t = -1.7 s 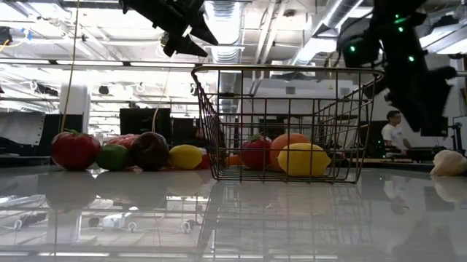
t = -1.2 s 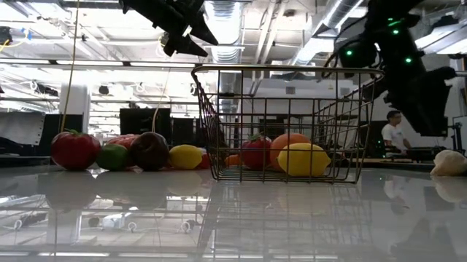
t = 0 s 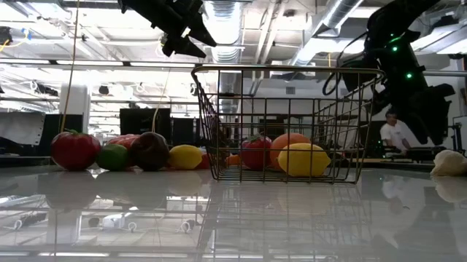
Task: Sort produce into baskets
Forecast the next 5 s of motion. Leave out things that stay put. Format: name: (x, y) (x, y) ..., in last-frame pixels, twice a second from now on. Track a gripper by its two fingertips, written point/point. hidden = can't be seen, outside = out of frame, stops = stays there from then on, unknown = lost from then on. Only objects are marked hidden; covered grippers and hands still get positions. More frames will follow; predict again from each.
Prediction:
robot's right gripper: (442, 143)/(428, 142) (380, 78)/(384, 88) (396, 65)/(410, 81) (401, 99)/(422, 113) (417, 119)/(428, 131) (419, 127)/(426, 132) (433, 150)/(437, 148) (435, 152)/(439, 148) (446, 145)/(450, 143) (446, 147)/(453, 144) (430, 142)/(439, 139)

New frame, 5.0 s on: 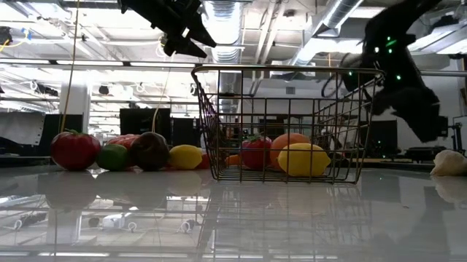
wire basket: (287, 124) (287, 124) (287, 124) (287, 124) (286, 124) (281, 123) (276, 123) stops
white garlic bulb: (449, 163) (452, 163) (454, 164) (456, 164) (457, 164) (449, 164) (440, 164) (440, 165) (444, 165) (416, 148) (344, 104)
yellow lemon: (304, 160) (304, 160) (304, 160) (304, 160) (303, 160) (299, 160) (295, 160) stops
red tomato: (257, 152) (257, 152) (257, 152) (257, 152) (256, 152) (253, 152) (249, 152) stops
orange peach: (290, 151) (290, 151) (290, 151) (290, 151) (290, 151) (286, 151) (283, 151) stops
robot's right gripper: (430, 142)/(439, 139) (444, 155)/(451, 151) (444, 158)/(452, 154) (448, 157)/(448, 154) (463, 152)/(466, 146) (460, 157)/(464, 156) (439, 158)/(434, 161) (442, 163)/(440, 165) (445, 172)/(444, 172) (439, 160)/(440, 162) (335, 100)/(343, 107)

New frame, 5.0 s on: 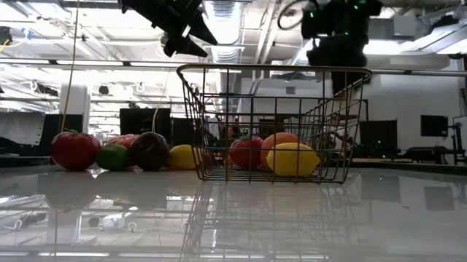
white garlic bulb: (344, 104) (318, 99) hidden hidden hidden hidden hidden hidden hidden hidden hidden
dark purple fruit: (150, 151) (150, 151) (150, 151) (150, 151) (150, 151) (142, 151) (137, 151) (141, 151) (150, 131) (190, 90) (231, 80)
green lime: (112, 157) (112, 157) (112, 157) (112, 157) (112, 157) (104, 157) stops
robot's left gripper: (207, 55)/(216, 44) (211, 50)/(220, 36) (203, 63)/(212, 49) (156, 113)/(163, 103) (156, 122)/(170, 115) (146, 141)/(163, 140) (131, 141)/(148, 142) (129, 149)/(146, 154) (131, 142)/(143, 146) (185, 82)/(194, 72) (224, 84)/(236, 63)
robot's right gripper: (335, 100)/(343, 107) (299, 88)/(309, 92) (317, 89)/(326, 97) (314, 66)/(324, 76) (313, 60)/(323, 71) (315, 62)/(324, 72) (316, 62)/(324, 72) (316, 62)/(324, 72) (316, 62)/(324, 72) (314, 62)/(323, 72) (312, 60)/(322, 72)

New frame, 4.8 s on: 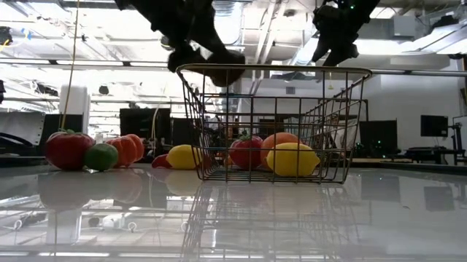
dark purple fruit: (225, 68) (241, 98) (257, 128) (270, 152) stops
yellow lemon: (184, 157) (184, 157) (184, 157) (184, 157) (184, 157) (185, 124) (213, 88) (234, 97) (238, 127) (243, 157) (243, 157)
yellow lemon: (293, 160) (299, 159) (305, 159) (310, 158) (310, 158) (310, 158) (310, 158) (309, 158) (307, 159) stops
red chili pepper: (182, 161) (182, 161) (182, 161) (183, 161) (187, 160) stops
red tomato: (247, 152) (244, 152) (241, 152) (239, 152) stops
robot's left gripper: (217, 75)/(228, 59) (217, 81)/(230, 56) (171, 121)/(173, 118) (187, 140)/(189, 141) (183, 163)/(183, 169) (176, 139)/(179, 138) (211, 95)/(216, 83) (234, 86)/(244, 70) (197, 109)/(206, 103) (189, 147)/(197, 147) (190, 155)/(190, 158)
robot's right gripper: (313, 61)/(322, 72) (313, 60)/(322, 72) (312, 60)/(322, 72) (310, 59)/(320, 71) (308, 58)/(319, 71) (307, 57)/(318, 70) (303, 54)/(314, 67) (303, 54)/(314, 68) (303, 54)/(314, 67) (301, 52)/(312, 66) (298, 49)/(309, 63)

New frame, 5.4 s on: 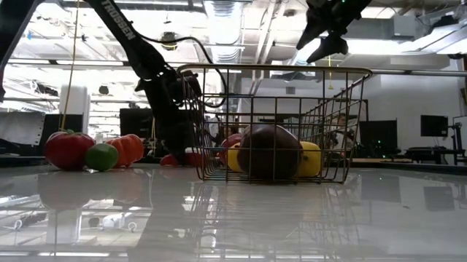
red chili pepper: (185, 159) (186, 120) hidden hidden hidden hidden hidden hidden hidden hidden hidden
orange-red bell pepper: (125, 151) (125, 151) (125, 151) (125, 151) (125, 151) (125, 151) (148, 130) (178, 105) hidden hidden hidden
robot's left gripper: (183, 164)/(185, 166) (180, 127)/(183, 125) (220, 106)/(224, 104) (218, 111)/(229, 104) (168, 119)/(178, 113) (127, 122)/(145, 118) (113, 151)/(130, 152) (160, 121)/(175, 117) (216, 105)/(231, 97) (225, 107)/(242, 98) (175, 102)/(187, 91)

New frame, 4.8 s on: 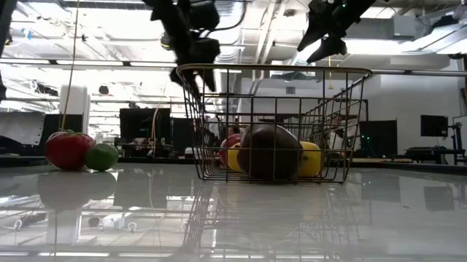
green lime: (101, 157) (101, 157) (101, 157) (101, 157) (100, 157) (100, 157) (100, 157) (101, 157) (102, 157) (132, 137) (170, 111)
red tomato: (70, 151) (62, 151) (53, 151) (41, 150) (45, 149) (64, 150) (87, 150) (94, 150) (90, 150) (93, 150) (97, 150)
pale green fruit: hidden hidden (77, 156) (77, 156) (77, 156) (82, 156) (116, 155) (133, 155) (139, 156) (138, 156) (134, 156)
robot's left gripper: (201, 100)/(214, 92) (115, 109)/(116, 95) (88, 134)/(62, 139) (75, 144)/(50, 147) (51, 116)/(39, 117) (41, 139)/(40, 147) (77, 142)/(79, 150) (84, 138)/(86, 134) (89, 159)/(109, 157) (98, 160)/(110, 157) (163, 115)/(173, 106)

